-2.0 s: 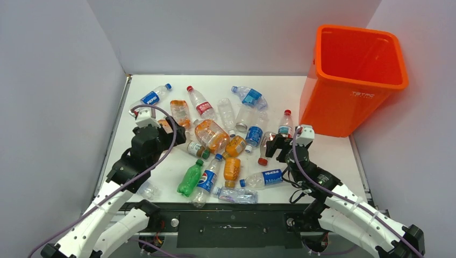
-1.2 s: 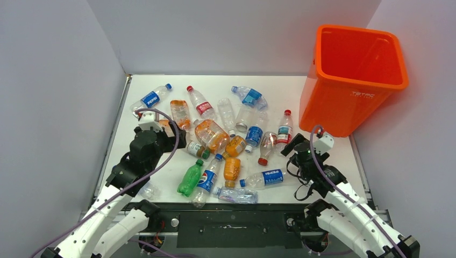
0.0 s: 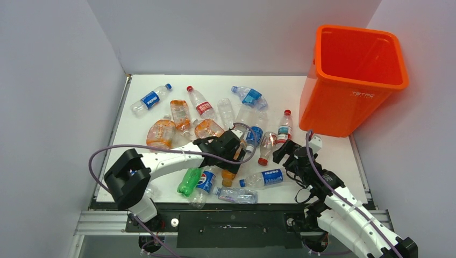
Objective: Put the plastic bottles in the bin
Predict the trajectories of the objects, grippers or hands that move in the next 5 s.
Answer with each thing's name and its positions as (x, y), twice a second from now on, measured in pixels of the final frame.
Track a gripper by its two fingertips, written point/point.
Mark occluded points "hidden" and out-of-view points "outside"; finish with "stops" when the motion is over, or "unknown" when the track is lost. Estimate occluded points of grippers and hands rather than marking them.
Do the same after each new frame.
small orange juice bottle: (230, 171) (232, 170) (224, 151) (213, 129) (208, 125) (205, 126) (204, 127) (201, 126) (203, 124) (213, 134) (227, 152)
robot's left gripper: (219, 160)/(236, 169) (227, 162)/(239, 168) (217, 134)/(228, 134) (206, 125)/(211, 122) (201, 122)/(205, 119) (199, 123)/(203, 120) (198, 123)/(202, 120) (193, 123)/(198, 119) (193, 123)/(198, 119) (180, 115)/(200, 122) (218, 141)/(222, 168)
robot's right gripper: (274, 153)/(291, 161) (270, 153)/(287, 158) (255, 146)/(271, 144) (222, 154)/(235, 145) (211, 145)/(228, 136) (204, 148)/(219, 138) (201, 146)/(216, 136) (194, 137)/(211, 130) (201, 139)/(209, 137) (225, 133)/(234, 129) (238, 164)/(245, 158)

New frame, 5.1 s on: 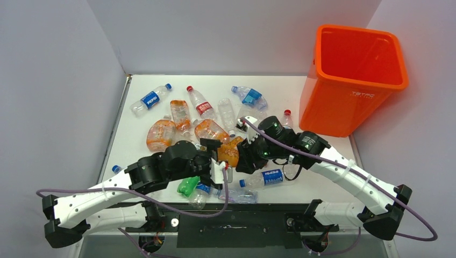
small orange juice bottle: (229, 155) (230, 155) (231, 153) (231, 147) (227, 140) (238, 124) hidden hidden hidden hidden hidden
robot's left gripper: (222, 143)/(223, 170) (225, 142)/(223, 166) (226, 146)/(227, 161) (225, 139)/(233, 152) (225, 140)/(235, 152) (221, 138)/(236, 159) (204, 127)/(225, 143) (196, 124)/(219, 138) (198, 124)/(220, 138) (207, 125)/(228, 140) (226, 137)/(242, 155)
robot's right gripper: (237, 169)/(243, 163) (235, 172)/(241, 165) (229, 169)/(244, 152) (244, 136)/(258, 125) (223, 134)/(236, 126) (229, 127)/(237, 123) (325, 49)/(338, 56) (376, 26)/(384, 38) (353, 10)/(373, 31) (282, 84)/(302, 90) (266, 138)/(285, 142)

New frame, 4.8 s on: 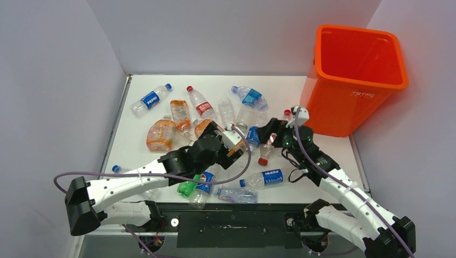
small orange juice bottle: (233, 148) (233, 148) (232, 149) (233, 150) (231, 147) (218, 128) (214, 121) (214, 123) (215, 125) (221, 116) (226, 141)
robot's left gripper: (217, 133)/(233, 151) (237, 143)/(252, 157) (229, 143)/(243, 157) (233, 144)/(243, 155) (233, 143)/(241, 151) (212, 120)/(218, 118) (216, 118)/(215, 115) (215, 120)/(213, 117) (218, 124)/(215, 121) (188, 114)/(201, 120) (214, 131)/(224, 158)
robot's right gripper: (257, 129)/(276, 130) (273, 137)/(292, 143) (273, 142)/(291, 147) (275, 140)/(294, 145) (277, 137)/(296, 140) (258, 139)/(270, 133) (215, 162)/(228, 148) (215, 145)/(231, 135) (215, 141)/(222, 136) (223, 133)/(230, 128) (234, 154)/(241, 149)

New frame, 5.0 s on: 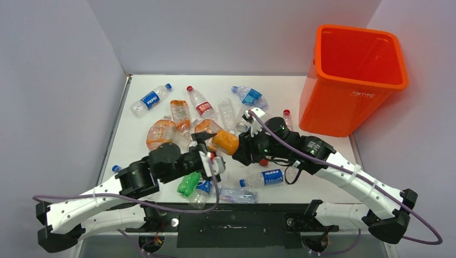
small orange juice bottle: (227, 143) (227, 147) (227, 151) (227, 150) (230, 151) (229, 152) (233, 148) (242, 139) hidden hidden hidden
robot's left gripper: (216, 134)/(225, 160) (220, 135)/(221, 156) (224, 142)/(225, 155) (222, 147)/(228, 162) (228, 152)/(235, 165) (228, 153)/(235, 167) (227, 152)/(234, 166) (219, 142)/(233, 163) (210, 134)/(227, 153) (203, 132)/(223, 149) (197, 128)/(219, 143)
robot's right gripper: (234, 156)/(241, 150) (234, 161)/(241, 155) (229, 163)/(243, 151) (241, 141)/(257, 130) (240, 136)/(256, 128) (228, 138)/(243, 129) (226, 141)/(239, 133) (240, 126)/(249, 122) (338, 39)/(350, 47) (388, 33)/(396, 45) (352, 18)/(375, 39)

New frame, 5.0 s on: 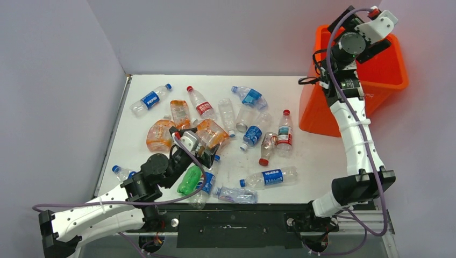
clear bottle with blue label and white cap: (255, 131) (255, 131) (255, 131) (256, 131) (256, 131) (257, 131) (254, 125) (245, 119) (236, 160) (240, 166) (240, 164)
robot's left gripper: (197, 128)/(219, 143) (198, 130)/(220, 143) (190, 128)/(212, 133) (226, 142)/(241, 150) (238, 143)/(251, 151) (241, 143)/(252, 150) (242, 147)/(246, 150) (223, 134)/(227, 141) (210, 147)/(209, 153) (217, 150)/(215, 154) (219, 153)/(216, 157)
robot's right gripper: (348, 17)/(371, 38) (267, 82)/(289, 82) (254, 144)/(272, 143) (259, 144)/(277, 145) (269, 145)/(288, 149) (271, 146)/(290, 150) (274, 145)/(293, 148) (283, 128)/(302, 125) (251, 149)/(264, 135) (239, 177)/(249, 164) (231, 181)/(235, 175)

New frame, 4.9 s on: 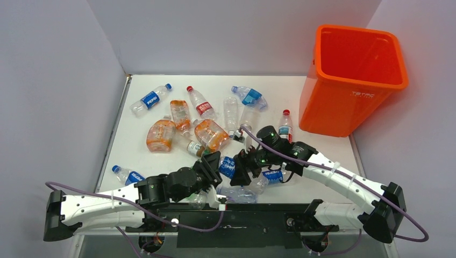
clear bottle with blue label and white cap: (237, 172) (247, 142) (255, 127) (260, 118) (255, 120) (248, 126) (245, 130) (244, 132) (280, 112) (324, 86) (368, 61)
robot's left gripper: (219, 153)/(217, 157) (210, 133)/(219, 153) (239, 130)/(247, 151) (250, 131)/(253, 151) (253, 136)/(257, 153) (253, 145)/(255, 156) (244, 147)/(248, 159) (241, 149)/(245, 160) (215, 127)/(231, 147) (194, 127)/(214, 142) (184, 126)/(206, 136)
robot's right gripper: (231, 183)/(238, 173) (235, 154)/(241, 147) (244, 126)/(250, 121) (248, 119)/(253, 114) (242, 124)/(245, 119) (238, 128)/(249, 117) (248, 106)/(267, 95) (245, 105)/(251, 102) (291, 67)/(302, 67) (374, 15)/(383, 25) (383, 20)/(398, 43)

